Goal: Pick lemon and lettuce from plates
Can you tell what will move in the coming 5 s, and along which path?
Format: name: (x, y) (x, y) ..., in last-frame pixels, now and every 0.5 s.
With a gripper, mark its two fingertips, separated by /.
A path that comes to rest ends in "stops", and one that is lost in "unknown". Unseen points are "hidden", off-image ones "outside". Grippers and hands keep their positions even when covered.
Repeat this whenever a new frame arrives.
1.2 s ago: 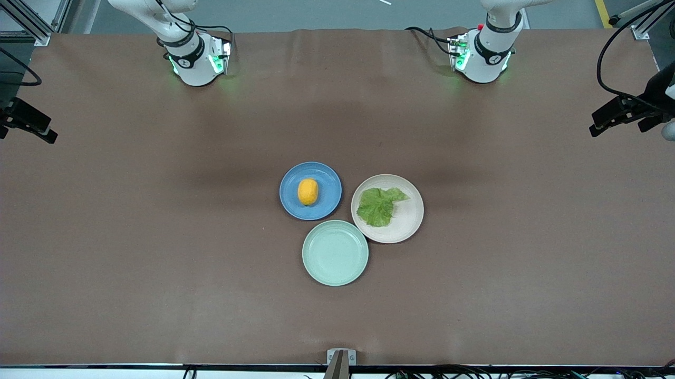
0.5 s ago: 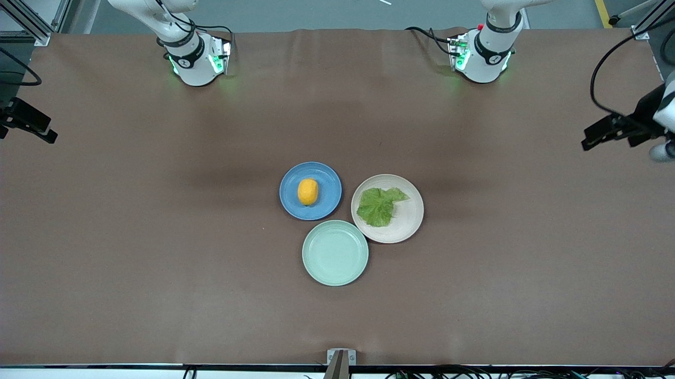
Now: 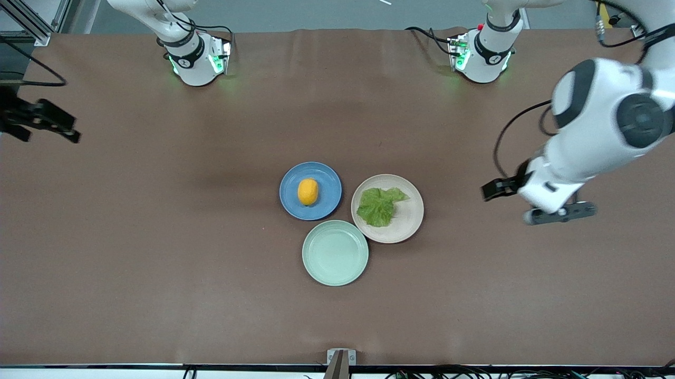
yellow lemon: (308, 192) (308, 192) (308, 192) (308, 192) (308, 192) (308, 192) (277, 190) (204, 196) (163, 203) stops
green lettuce leaf: (380, 206) (380, 206) (380, 206) (380, 206) (401, 224) (451, 235) (476, 245) (480, 251) stops
robot's left gripper: (485, 198)/(519, 193) (408, 222)/(432, 207) (383, 218)/(397, 201) (381, 210)/(387, 202) (404, 222)/(404, 220) (480, 242)/(481, 240) (488, 250)/(494, 237) (517, 262)/(535, 236) (534, 224)/(563, 201) (561, 174)/(602, 157) (581, 143)/(626, 134)
robot's right gripper: (33, 138)/(79, 139) (174, 149)/(214, 147) (270, 173)/(302, 174) (289, 188)/(317, 189) (294, 187)/(321, 186) (298, 192)/(316, 191) (284, 191)/(303, 190) (189, 190)/(210, 188) (130, 203)/(150, 202) (153, 207)/(170, 206) (150, 207)/(172, 205)

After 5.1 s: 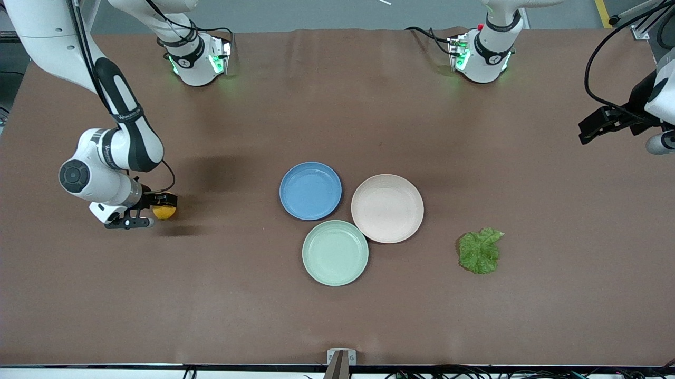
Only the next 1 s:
robot's right gripper: (147, 206)/(172, 204) (99, 177)/(132, 175) (37, 134)/(78, 132)

